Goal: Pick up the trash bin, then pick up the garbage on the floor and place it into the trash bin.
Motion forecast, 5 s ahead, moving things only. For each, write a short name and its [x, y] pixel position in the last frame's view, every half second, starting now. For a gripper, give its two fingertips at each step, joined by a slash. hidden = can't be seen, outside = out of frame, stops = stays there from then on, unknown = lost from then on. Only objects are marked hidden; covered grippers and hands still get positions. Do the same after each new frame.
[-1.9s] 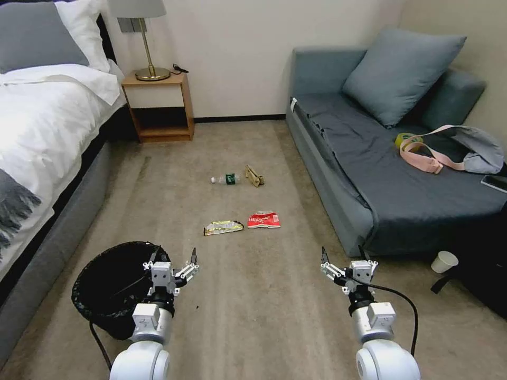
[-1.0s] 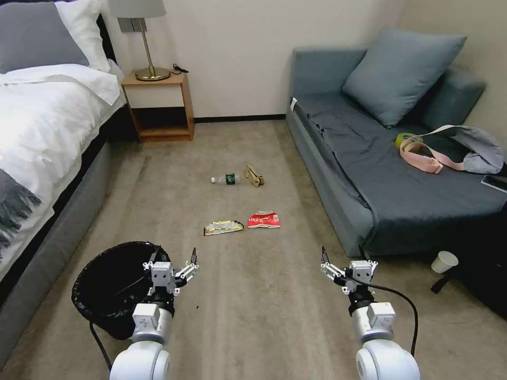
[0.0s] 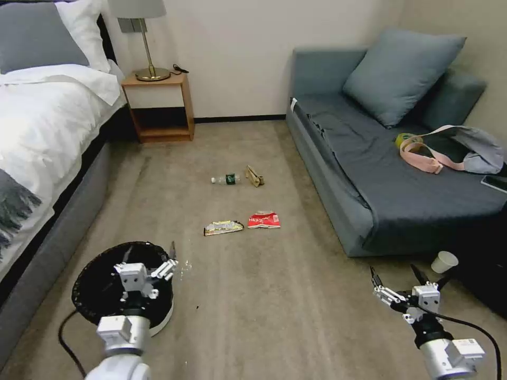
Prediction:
trash bin with black liner: [124, 291] [124, 291] [124, 291] [124, 291] [126, 294] [127, 296] [133, 293] [147, 285] [160, 277] [173, 273] [173, 270]
robot's left gripper: [135, 249]/[175, 247] [63, 262]/[107, 250] [65, 282]/[105, 267] [55, 293]/[94, 276] [65, 300]/[103, 284] [80, 299]/[98, 291] [91, 292]/[98, 289] [109, 277]/[111, 277] [118, 269]/[120, 268] [136, 263]/[138, 263] [132, 261]/[133, 261]
robot's right gripper: [412, 267]/[372, 270] [410, 266]/[371, 269] [406, 270]/[368, 272] [404, 274]/[366, 276] [406, 276]/[368, 277] [408, 275]/[370, 276] [410, 276]/[371, 276] [408, 274]/[370, 275] [410, 272]/[371, 272] [409, 268]/[370, 269] [396, 263]/[357, 270]

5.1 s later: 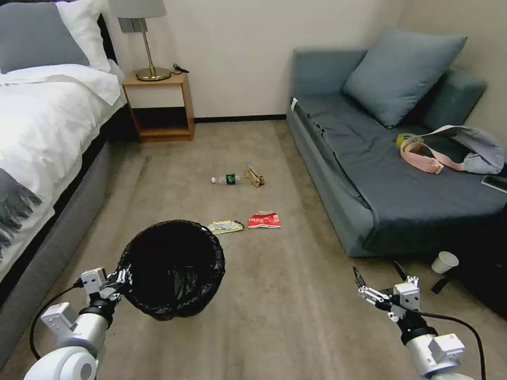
trash bin with black liner: [172, 270] [175, 266] [175, 263] [175, 261] [175, 259] [174, 259] [173, 258] [172, 258] [170, 257] [168, 257] [165, 257]
red snack wrapper: [264, 220] [264, 220] [264, 220] [264, 220] [264, 220] [264, 220] [264, 220] [264, 221] [265, 226] [263, 230] [264, 236]
yellow and silver snack wrapper: [223, 228] [223, 228] [223, 228] [223, 228] [223, 228] [223, 228] [223, 228] [223, 229] [223, 234] [222, 238] [222, 244]
robot's left gripper: [130, 261]/[132, 261] [135, 257]/[137, 257] [143, 250]/[145, 250] [136, 252]/[138, 251] [132, 252]/[133, 251] [131, 253]/[133, 252] [131, 252]/[132, 251] [130, 251]/[132, 250] [128, 251]/[130, 250] [127, 250]/[128, 250] [122, 251]/[124, 250]
robot's right gripper: [394, 263]/[356, 270] [382, 263]/[346, 272] [378, 263]/[342, 272] [377, 264]/[341, 274] [376, 266]/[340, 275] [376, 266]/[341, 275] [375, 266]/[340, 275] [374, 266]/[339, 275] [374, 266]/[339, 275] [374, 265]/[339, 275] [369, 263]/[334, 273]

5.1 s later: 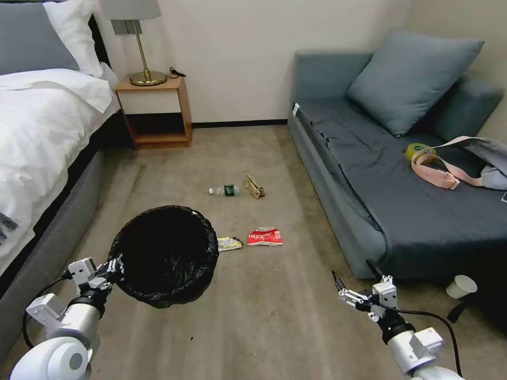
trash bin with black liner: [164, 257] [162, 256] [157, 256] [155, 256] [155, 257] [154, 258] [152, 261] [151, 266] [140, 262] [132, 258] [127, 255]
red snack wrapper: [265, 237] [264, 245] [266, 255] [266, 267] [267, 279] [267, 294] [268, 304] stops
yellow and silver snack wrapper: [222, 245] [219, 253] [220, 265] [219, 277] [217, 289] [215, 304] [213, 315] stops
robot's left gripper: [121, 251]/[123, 250] [120, 251]/[121, 250] [115, 252]/[116, 251] [112, 253]/[114, 252] [112, 252]/[114, 251] [110, 252]/[112, 252] [108, 257]/[110, 256] [108, 262]/[110, 261] [96, 257]/[98, 256] [82, 253]/[84, 252] [82, 251]/[84, 251]
robot's right gripper: [368, 264]/[334, 273] [369, 264]/[335, 274] [367, 264]/[333, 274] [364, 263]/[331, 274] [362, 262]/[329, 273] [358, 261]/[326, 272] [354, 254]/[322, 265] [343, 239]/[316, 256] [309, 253]/[292, 275] [286, 265]/[276, 288] [282, 281]/[275, 304]

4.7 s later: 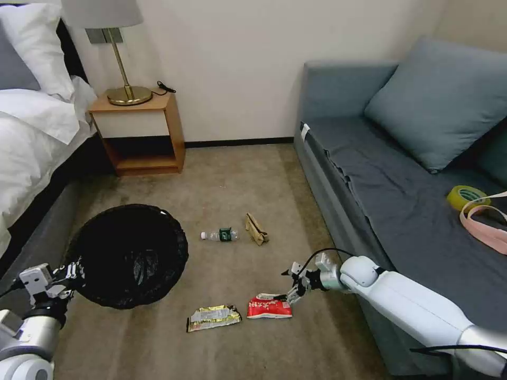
trash bin with black liner: [128, 257] [127, 253] [126, 254] [128, 254] [135, 256] [143, 257] [155, 259] [165, 261] [167, 262] [164, 262] [161, 262]
red snack wrapper: [269, 306] [269, 306] [269, 306] [269, 301] [269, 272] [269, 243] [243, 205] [173, 211] [146, 239] [157, 260] [166, 283]
robot's left gripper: [79, 252]/[81, 252] [80, 250]/[82, 249] [77, 250]/[79, 250] [81, 251]/[83, 250] [85, 251]/[87, 250] [97, 253]/[99, 252] [116, 252]/[118, 251] [128, 254]/[129, 254] [128, 254]/[129, 254] [128, 254]/[129, 253] [120, 255]/[122, 255]
robot's right gripper: [284, 274]/[276, 298] [278, 282]/[271, 305] [273, 285]/[267, 308] [269, 292]/[266, 306] [270, 296]/[269, 298] [279, 259]/[279, 259] [253, 190]/[253, 190] [173, 206]/[173, 207] [149, 237]/[148, 238] [163, 244]/[160, 255] [180, 211]/[169, 238]

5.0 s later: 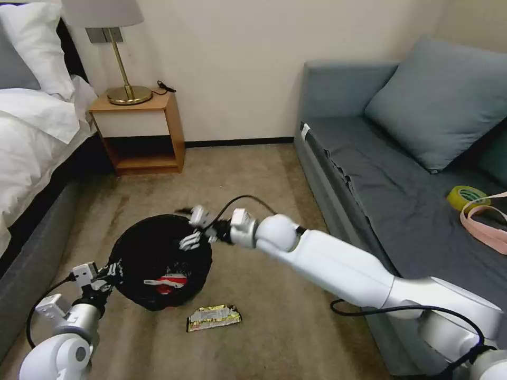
trash bin with black liner: [161, 262] [155, 262] [148, 262] [144, 263] [141, 264] [141, 265] [141, 267] stops
red snack wrapper: [166, 283] [160, 282] [154, 282] [151, 283] [148, 284] [148, 285] [149, 287] stops
robot's left gripper: [120, 255]/[122, 255] [106, 258]/[108, 258] [105, 255]/[106, 255] [101, 256]/[103, 255] [99, 257]/[101, 256] [100, 258]/[102, 258] [100, 260]/[102, 260] [103, 262]/[105, 261] stops
robot's right gripper: [180, 211]/[169, 238] [252, 215]/[236, 238] [253, 262]/[239, 283] [246, 284]/[231, 304] [236, 293]/[220, 310] [240, 297]/[224, 315] [238, 304]/[223, 322] [238, 309]/[223, 329] [238, 311]/[225, 327] [233, 318]/[229, 323] [231, 319]/[230, 319]

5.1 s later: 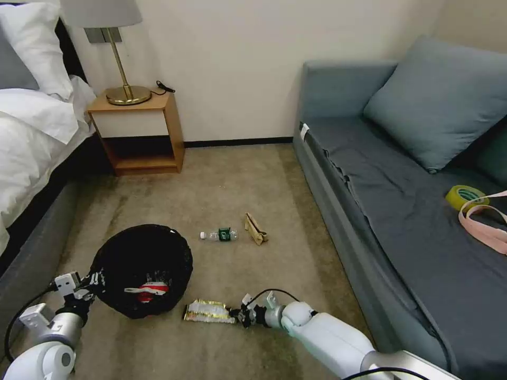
trash bin with black liner: [142, 271] [142, 270] [146, 270] [149, 271] [152, 273] [155, 275] stops
red snack wrapper: [148, 291] [149, 290] [152, 290] [155, 290] [158, 293] [160, 295] stops
yellow and silver snack wrapper: [210, 312] [217, 249] [217, 190] [179, 206] [164, 238] [162, 255] [163, 267] [173, 273] [176, 274] stops
robot's left gripper: [102, 265]/[104, 264] [103, 264]/[104, 264] [105, 264]/[106, 263] [110, 265]/[112, 264] [114, 266]/[116, 266] [117, 269]/[119, 269] stops
robot's right gripper: [231, 315]/[231, 315] [234, 267]/[234, 267] [245, 199]/[245, 200] [218, 197]/[218, 197] [192, 234]/[192, 235] [184, 243]/[184, 243] [180, 250]/[180, 250] [177, 250]/[180, 258] [179, 237]/[186, 262] [204, 191]/[199, 222] [293, 159]/[269, 182]

